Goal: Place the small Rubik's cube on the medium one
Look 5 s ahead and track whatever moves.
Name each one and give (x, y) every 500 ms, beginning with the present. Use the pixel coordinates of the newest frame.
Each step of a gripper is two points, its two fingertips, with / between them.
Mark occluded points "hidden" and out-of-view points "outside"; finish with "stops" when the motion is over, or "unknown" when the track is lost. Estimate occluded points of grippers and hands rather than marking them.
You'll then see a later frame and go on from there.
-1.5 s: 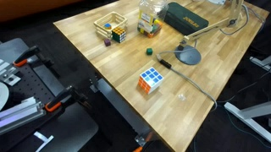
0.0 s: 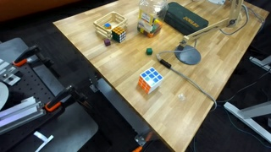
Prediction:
gripper: outside outside (118, 6)/outside (116, 5)/outside (112, 16)/(98, 7) (115, 20)/(103, 11) (115, 20)/(103, 12) (114, 24)/(102, 15) (114, 26)/(102, 18) (113, 23)/(105, 17) (111, 19)/(108, 18)

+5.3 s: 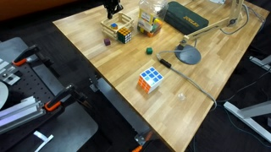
gripper: (110, 19)/(109, 18) (115, 23)/(108, 17) (117, 26)/(105, 17) (119, 25)/(108, 17) (120, 26)/(109, 17) (119, 26)/(108, 17) (117, 23)/(106, 14) (115, 22)/(103, 13) (112, 22)/(106, 18) (110, 20)/(109, 20) (110, 20)/(109, 20)

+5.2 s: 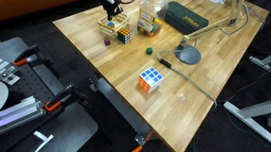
gripper: (110, 20)/(109, 20) (109, 20)/(109, 20) (111, 22)/(107, 18) (113, 23)/(104, 16) (110, 22)/(108, 20) (110, 21)/(109, 20) (110, 21)/(109, 20) (117, 28)/(110, 23) (121, 28)/(110, 21) stops

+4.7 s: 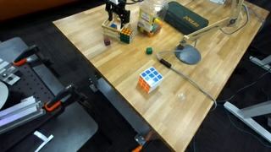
small Rubik's cube: (114, 27) (114, 27) (113, 27) (113, 27) (113, 27) (113, 27) (115, 26) (115, 23) (114, 15) (123, 14) (125, 21)
gripper: (122, 29)/(111, 21) (121, 29)/(110, 21) (121, 29)/(110, 21) (119, 29)/(110, 23) (119, 29)/(110, 23) (118, 29)/(113, 26) (118, 29)/(114, 26) (118, 22)/(114, 20) (117, 14)/(113, 12) (125, 11)/(121, 9) (128, 26)/(125, 24)

